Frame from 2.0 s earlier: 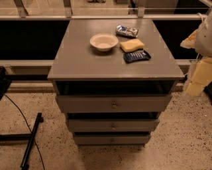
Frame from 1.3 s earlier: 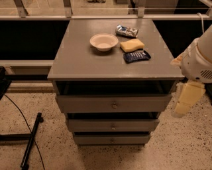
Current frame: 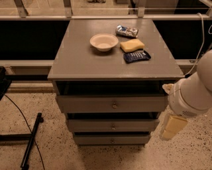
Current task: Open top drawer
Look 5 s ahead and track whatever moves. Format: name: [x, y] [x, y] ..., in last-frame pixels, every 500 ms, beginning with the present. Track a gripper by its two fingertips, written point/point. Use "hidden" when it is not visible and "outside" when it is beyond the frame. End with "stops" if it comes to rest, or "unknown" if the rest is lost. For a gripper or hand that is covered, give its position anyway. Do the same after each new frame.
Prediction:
robot gripper with yellow fingers: [163, 87]/[164, 139] [163, 89]/[163, 140] [162, 89]/[161, 139] [160, 87]/[158, 136] [159, 87]/[156, 133] [157, 84]/[156, 132] [153, 84]/[154, 130] [150, 85]/[154, 130] [149, 84]/[154, 130] [150, 85]/[157, 130] [148, 89]/[160, 134]

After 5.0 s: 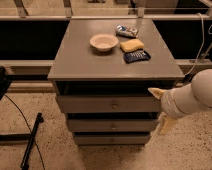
robot gripper with yellow fingers: [148, 89]/[160, 134] [148, 90]/[160, 135] [146, 91]/[159, 135] [143, 89]/[155, 131] [140, 86]/[152, 127] [140, 89]/[151, 128] [140, 90]/[150, 129] [138, 90]/[148, 128] [136, 89]/[145, 124] [137, 91]/[144, 122] [137, 92]/[141, 118]

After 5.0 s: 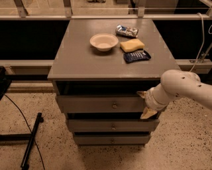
grey wooden top drawer: [114, 96] [114, 97] [114, 98] [114, 98] [114, 98] [114, 98] [114, 98] [114, 98] [114, 99] [114, 101] [114, 102]
robot gripper with yellow fingers: [137, 92]/[141, 118] [137, 94]/[142, 119] [137, 94]/[142, 121] [137, 95]/[148, 127] [136, 93]/[148, 129] [135, 91]/[147, 127] [134, 93]/[142, 122] [134, 93]/[138, 113] [135, 95]/[137, 111] [136, 98]/[138, 112] [136, 101]/[138, 114]

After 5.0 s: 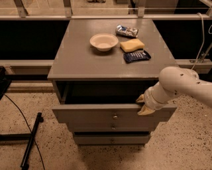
grey wooden top drawer: [114, 102] [114, 102] [115, 103] [115, 103] [115, 103] [115, 106] [116, 112] stops
robot gripper with yellow fingers: [136, 101]/[138, 114] [136, 97]/[142, 122] [135, 93]/[146, 129] [135, 96]/[146, 130] [134, 101]/[143, 131] [136, 108]/[145, 132] [140, 119]/[148, 136] [143, 117]/[156, 139] [148, 116]/[158, 134] [148, 113]/[150, 116] [144, 113]/[146, 116]

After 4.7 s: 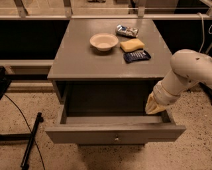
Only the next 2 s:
grey wooden top drawer: [116, 113] [116, 113] [116, 115] [116, 117] [116, 121]
robot gripper with yellow fingers: [146, 111]/[148, 114] [143, 114]/[145, 117] [142, 120]/[145, 122] [144, 127]/[147, 129] [148, 132]/[150, 136]

